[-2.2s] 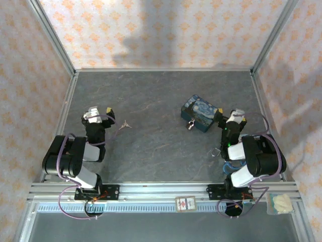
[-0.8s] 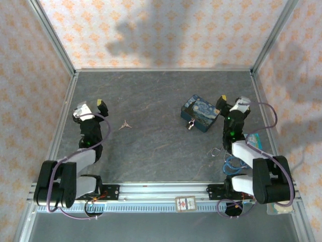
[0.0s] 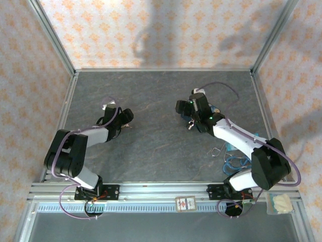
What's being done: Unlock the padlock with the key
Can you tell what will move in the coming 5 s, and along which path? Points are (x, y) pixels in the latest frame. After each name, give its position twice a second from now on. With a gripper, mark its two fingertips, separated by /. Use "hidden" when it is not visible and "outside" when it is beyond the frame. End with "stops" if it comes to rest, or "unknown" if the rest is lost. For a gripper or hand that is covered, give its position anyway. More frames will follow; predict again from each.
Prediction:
bunch of silver keys: (125, 125) hidden (145, 133) hidden hidden hidden hidden hidden (151, 135) (151, 132) (152, 128)
robot's left gripper: (120, 118)/(129, 113) (123, 120)/(128, 117) (140, 124)/(145, 122) (131, 115)/(138, 110) (110, 112)/(118, 105) (113, 113)/(120, 106) (112, 113)/(119, 106) (112, 113)/(119, 106) (117, 115)/(123, 108) (133, 118)/(137, 113) (146, 125)/(149, 122)
robot's right gripper: (180, 104)/(195, 106) (183, 107)/(199, 110) (182, 106)/(198, 109) (170, 110)/(184, 111) (146, 132)/(157, 130) (136, 127)/(146, 123) (138, 133)/(146, 128) (147, 137)/(152, 133) (151, 133)/(151, 133) (154, 132)/(154, 132) (156, 124)/(156, 124)

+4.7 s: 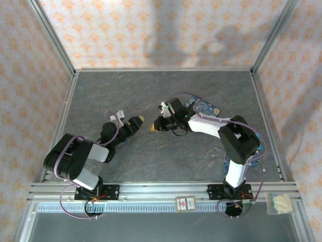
bunch of silver keys: (151, 130) (153, 127) (154, 125) (155, 124) (162, 115) (162, 120) hidden hidden hidden hidden hidden
robot's left gripper: (140, 122)/(143, 118) (149, 126)/(150, 123) (153, 123)/(155, 120) (154, 123)/(154, 123) (155, 116)/(155, 116) (159, 121)/(159, 121) (160, 122)/(160, 122) (149, 114)/(152, 110) (155, 115)/(155, 109) stops
robot's right gripper: (154, 127)/(154, 127) (159, 123)/(159, 123) (157, 121)/(157, 121) (158, 121)/(159, 121) (166, 110)/(170, 110) (164, 117)/(167, 117) (163, 119)/(163, 119) (165, 118)/(165, 118) (160, 111)/(160, 111) (160, 118)/(160, 118) (158, 115)/(158, 115)

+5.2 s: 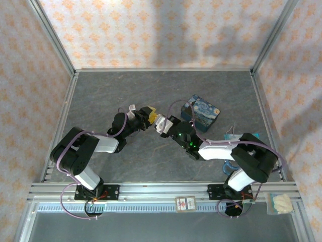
bunch of silver keys: hidden hidden (153, 116) (151, 111) (148, 107) (147, 108) (147, 111) (148, 113) (148, 110) (149, 103) (149, 103)
blue Starry Night tin box: (200, 113) (200, 113) (200, 113) (200, 113) (200, 113) (192, 112) (172, 109) (154, 106) (150, 106) stops
small metal padlock: (190, 126) (190, 126) (190, 126) (190, 126) (190, 126) (184, 125) (169, 123) (157, 121) (154, 120) stops
robot's left gripper: (156, 113)/(155, 109) (156, 112)/(155, 111) (151, 109)/(151, 109) (147, 99)/(147, 99) (147, 96)/(147, 96) (146, 98)/(146, 98) (148, 101)/(148, 101) (147, 102)/(147, 102) (148, 97)/(148, 97) (148, 91)/(148, 91) (149, 92)/(149, 92)
robot's right gripper: (157, 116)/(157, 116) (157, 117)/(157, 117) (154, 124)/(161, 114) (178, 97)/(190, 96) (205, 106)/(219, 115) (205, 112)/(216, 120) (185, 106)/(195, 109) (157, 101)/(167, 101) (160, 96)/(170, 94) (156, 101)/(159, 99) (151, 103)/(152, 102)

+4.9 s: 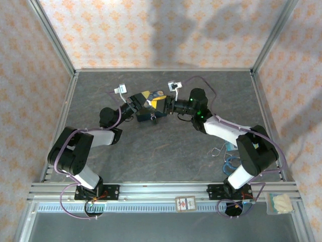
bunch of silver keys: (149, 103) (149, 102) (149, 103) (149, 103) (150, 106) (159, 109) (169, 111) (172, 112) (171, 116) (171, 121) (165, 125)
blue Starry Night tin box: (150, 106) (150, 106) (150, 106) (150, 106) (150, 106) (150, 106) (150, 106) (150, 106) (149, 104) (147, 101) (149, 100)
robot's left gripper: (149, 92)/(149, 92) (149, 92)/(149, 92) (149, 92)/(149, 92) (148, 93)/(148, 93) (141, 95)/(141, 93) (135, 112)/(145, 107) (145, 126)/(153, 123) (150, 120)/(156, 117) (154, 117)/(157, 116) (155, 114)/(155, 114) (157, 112)/(157, 111)
robot's right gripper: (151, 103)/(153, 101) (151, 104)/(152, 103) (150, 105)/(151, 104) (150, 105)/(150, 105) (150, 107)/(150, 107) (162, 111)/(162, 111) (171, 112)/(171, 112) (174, 113)/(174, 113) (174, 113)/(174, 113) (173, 119)/(173, 119) (167, 126)/(167, 126)

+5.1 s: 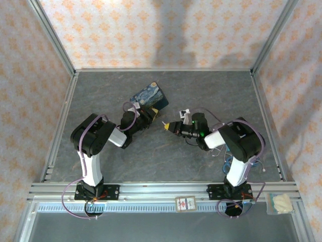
bunch of silver keys: (165, 125) (162, 120) (161, 120) (160, 120) (160, 120) (160, 120) (159, 118) (159, 116) stops
robot's left gripper: (157, 112)/(157, 111) (157, 111)/(157, 111) (157, 111)/(157, 111) (157, 111)/(157, 111) (157, 111)/(157, 111) (157, 111)/(157, 110) (156, 109)/(156, 109) (155, 108)/(155, 108) (155, 108)/(155, 107) (153, 106)/(153, 105) (153, 107)/(153, 106)
robot's right gripper: (166, 127)/(166, 127) (163, 122)/(163, 122) (162, 122)/(162, 122) (162, 122)/(162, 122) (162, 122)/(162, 122) (161, 121)/(161, 121) (161, 118)/(161, 119) (160, 116)/(160, 116) (161, 115)/(161, 115) stops

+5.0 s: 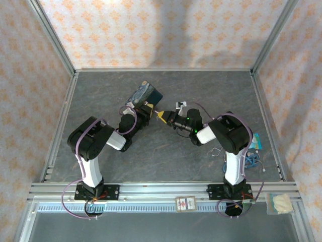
blue Starry Night tin box: (143, 99) (142, 99) (141, 98) (141, 99) (148, 102) (149, 103) (150, 104) (150, 104) (149, 103) (151, 104) (152, 104)
small metal padlock: (148, 106) (148, 106) (147, 106) (147, 106) (149, 106) (150, 107) (151, 108) (151, 109) (151, 109) (152, 111) (153, 111)
robot's left gripper: (153, 107)/(153, 106) (152, 106)/(152, 106) (151, 106)/(151, 105) (151, 107)/(151, 106) (152, 107)/(152, 106) (154, 107)/(155, 107) (153, 110)/(154, 109) (153, 109)/(153, 109) (153, 110)/(153, 110) (156, 113)/(156, 113) (156, 111)/(156, 111)

